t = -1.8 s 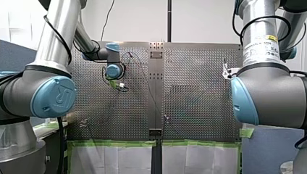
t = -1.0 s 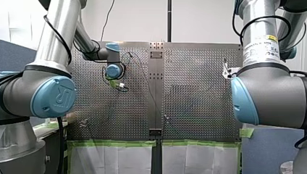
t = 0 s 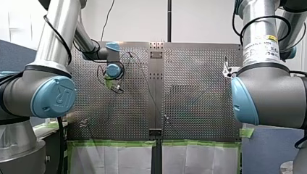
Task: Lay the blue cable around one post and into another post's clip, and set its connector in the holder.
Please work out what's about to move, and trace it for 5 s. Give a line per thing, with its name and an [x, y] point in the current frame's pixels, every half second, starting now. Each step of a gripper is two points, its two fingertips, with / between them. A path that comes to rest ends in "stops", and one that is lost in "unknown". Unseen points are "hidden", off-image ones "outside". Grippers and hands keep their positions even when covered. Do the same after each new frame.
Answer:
left gripper: [120, 68]/[122, 69] [119, 65]/[123, 68] [117, 62]/[124, 67] [116, 60]/[125, 65] [117, 55]/[127, 61] [112, 46]/[121, 53] [107, 38]/[116, 45] [106, 44]/[115, 52] [107, 47]/[113, 56] [110, 45]/[114, 55] [112, 44]/[114, 55]

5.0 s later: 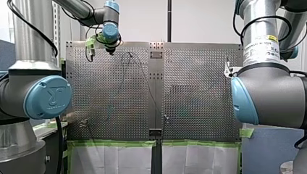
left gripper: [112, 44]/[114, 55] [115, 42]/[116, 53] [117, 41]/[117, 52] [119, 40]/[117, 51] [121, 40]/[118, 50] [122, 40]/[118, 50] [123, 42]/[118, 52] [124, 46]/[120, 57] [128, 62]/[126, 73] [130, 78]/[130, 90] [130, 85]/[130, 96]

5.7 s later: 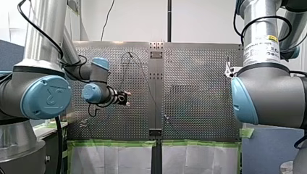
left gripper: [130, 94]/[129, 105] [130, 87]/[130, 99] [126, 84]/[127, 95] [122, 86]/[121, 98] stops

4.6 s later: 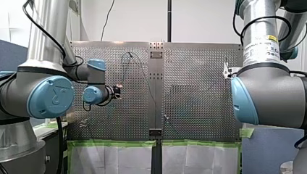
right gripper: [235, 73]/[235, 75] [235, 71]/[235, 76] [234, 70]/[234, 77] [233, 69]/[233, 79] [232, 70]/[232, 80] [230, 71]/[231, 81] [227, 71]/[228, 82] [225, 71]/[226, 82] [222, 68]/[224, 79] [215, 69]/[216, 79] [204, 73]/[205, 84]

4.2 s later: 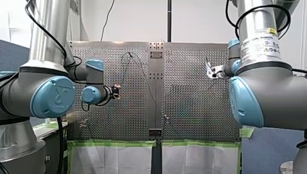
right gripper: [221, 66]/[223, 77] [210, 71]/[212, 81] [199, 75]/[201, 85] [187, 83]/[189, 93] [175, 85]/[177, 96] [162, 87]/[164, 97] [153, 89]/[155, 99] [153, 89]/[155, 100] [155, 89]/[157, 100] stops

